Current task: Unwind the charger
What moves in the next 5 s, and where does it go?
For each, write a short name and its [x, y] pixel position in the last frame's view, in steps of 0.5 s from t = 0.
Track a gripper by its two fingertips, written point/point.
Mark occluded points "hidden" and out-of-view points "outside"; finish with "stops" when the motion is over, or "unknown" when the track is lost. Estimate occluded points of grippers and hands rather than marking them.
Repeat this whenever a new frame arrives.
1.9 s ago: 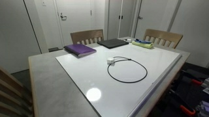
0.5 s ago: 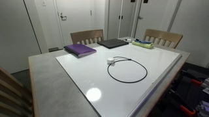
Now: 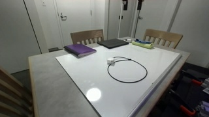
gripper: [138, 10]/[125, 10] [128, 19]/[115, 20] [122, 29]/[108, 30] [118, 37]/[105, 37] [117, 46]/[105, 46] [119, 54]/[107, 55] [118, 56]/[106, 58] [119, 57]/[107, 58] [119, 59]/[107, 60] [118, 59]/[107, 60] [115, 60]/[109, 60]

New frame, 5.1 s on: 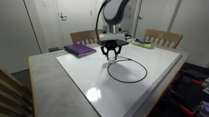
white charger with black cable: [126, 68] [126, 67] [126, 65] [127, 65] [128, 65] [130, 65] [131, 66] [133, 67] [135, 68] [136, 69] [136, 70]
gripper: [115, 60]/[109, 60] [117, 55]/[110, 55] [117, 53]/[111, 53] [120, 50]/[114, 50] [127, 50]/[123, 48] [135, 51]/[132, 49] [136, 51]/[134, 49] [141, 54]/[141, 51] [149, 52]/[151, 50] [154, 55]/[159, 54] [155, 52]/[165, 50]

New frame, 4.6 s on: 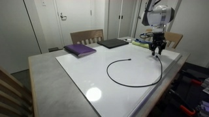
gripper: [155, 55]/[160, 55] [156, 50]/[165, 48] [147, 44]/[153, 40] [143, 41]/[144, 37] [144, 42]/[141, 39] [144, 49]/[137, 46] [135, 53]/[128, 50] [134, 57]/[125, 53] [128, 57]/[120, 54] stops

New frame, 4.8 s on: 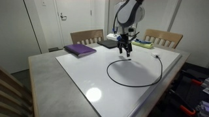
white charger with black cable: [136, 70] [136, 70] [136, 70] [136, 70] [136, 70] [136, 70] [136, 70] [136, 70] [135, 70] [135, 71] [132, 72]
gripper: [128, 57]/[121, 54] [132, 60]/[124, 56] [134, 62]/[127, 57] [137, 64]/[129, 57] [133, 64]/[125, 57] [140, 63]/[130, 57] [137, 63]/[127, 58] [134, 63]/[127, 58] [130, 61]/[127, 59] [122, 59]/[121, 59] [111, 59]/[110, 59]

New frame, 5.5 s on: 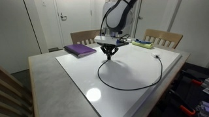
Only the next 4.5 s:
white charger with black cable: [132, 73] [130, 77] [128, 80] [125, 83] [123, 83] [121, 84] [116, 86] [112, 86] stops
gripper: [110, 59]/[108, 59] [102, 61]/[101, 61] [91, 64]/[90, 64] [78, 72]/[77, 72] [77, 71]/[76, 72] [74, 73]/[73, 74] [59, 79]/[58, 80] [50, 90]/[49, 91] [50, 87]/[45, 90] [56, 72]/[44, 79]

